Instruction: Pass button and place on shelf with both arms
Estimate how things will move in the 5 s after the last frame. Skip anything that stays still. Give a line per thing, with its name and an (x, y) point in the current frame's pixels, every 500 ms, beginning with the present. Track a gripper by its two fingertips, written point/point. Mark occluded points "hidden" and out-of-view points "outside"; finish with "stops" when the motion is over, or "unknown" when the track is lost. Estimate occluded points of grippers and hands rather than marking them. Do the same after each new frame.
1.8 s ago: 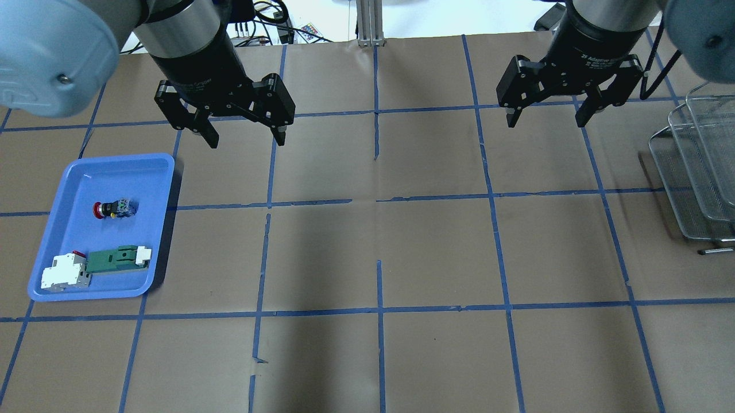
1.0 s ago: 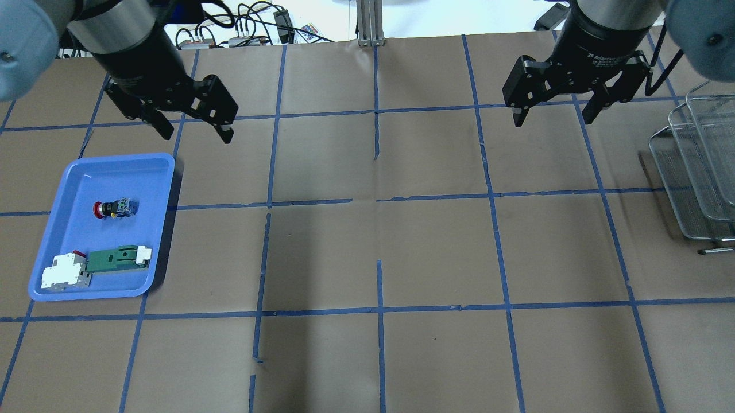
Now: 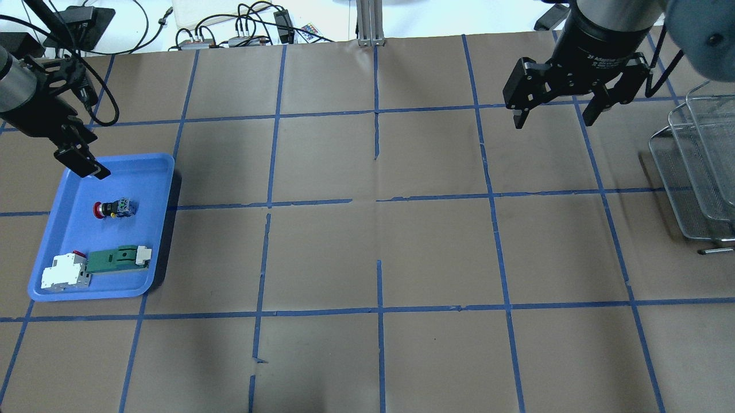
red-capped push button: (113, 209) (113, 209) (113, 209) (113, 209) (113, 209) (108, 211) (128, 194) (186, 164) (273, 149) (344, 144) (401, 139)
robot's left gripper: (92, 142)/(106, 174) (89, 144)/(85, 182) (98, 167)/(87, 204) (110, 191)/(98, 226) (115, 201)/(104, 230) (112, 208)/(107, 220) (127, 196)/(122, 208) (189, 164)/(184, 178) (273, 148)/(269, 162) (339, 143)/(336, 158) (399, 141)/(398, 157)
robot's right gripper: (519, 121)/(583, 118) (519, 121)/(583, 118) (517, 121)/(581, 118) (518, 122)/(581, 119) (517, 121)/(581, 118) (518, 120)/(581, 117) (518, 120)/(581, 117) (521, 117)/(585, 115) (523, 98)/(584, 95) (492, 100)/(539, 81) (484, 134)/(502, 92)

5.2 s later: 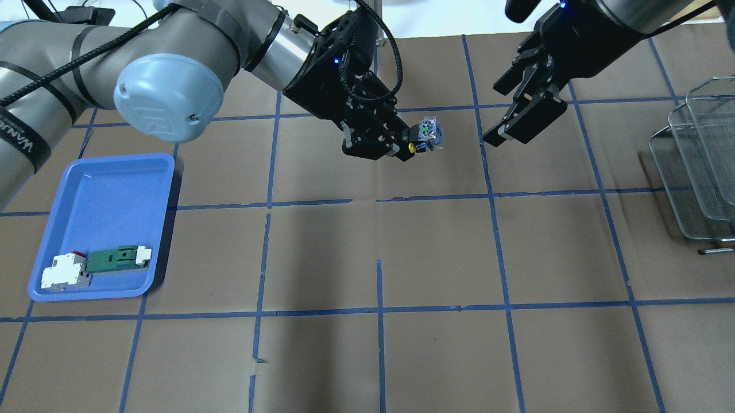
red-capped push button: (418, 137) (437, 133) (444, 127) (449, 121) (454, 117) (453, 117) (451, 118) (460, 121) (603, 113) (708, 122) (734, 131)
robot's left gripper: (411, 139)/(410, 155) (429, 137)/(429, 154) (438, 129)/(439, 147) (442, 124)/(445, 141) (446, 124)/(449, 142) (449, 126)/(451, 144) (442, 115)/(447, 150) (399, 100)/(413, 149) (312, 121)/(340, 161) (238, 142)/(282, 169) (189, 144)/(243, 159)
robot's right gripper: (487, 138)/(497, 91) (493, 152)/(484, 96) (478, 158)/(469, 98) (465, 157)/(459, 97) (463, 152)/(457, 95) (457, 132)/(454, 105) (457, 133)/(454, 105) (490, 132)/(488, 106) (639, 110)/(640, 89) outside outside

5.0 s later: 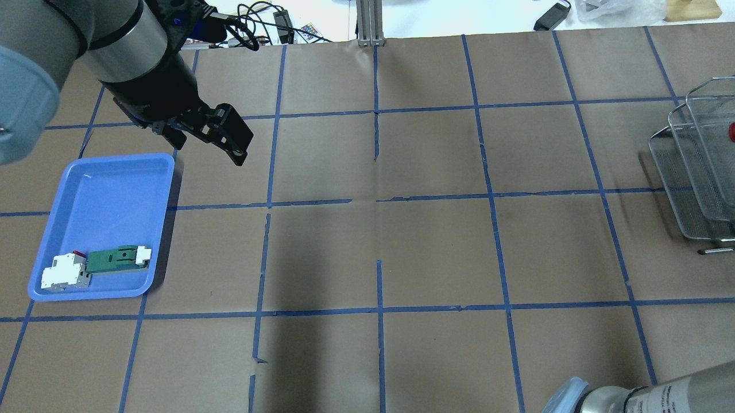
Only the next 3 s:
robot's left gripper: (187, 144)/(242, 158) (180, 144)/(241, 144) stops
robot's right gripper: outside outside outside (663, 125)/(705, 97) (542, 127)/(602, 113) (523, 109)/(586, 107) (520, 110)/(584, 107)

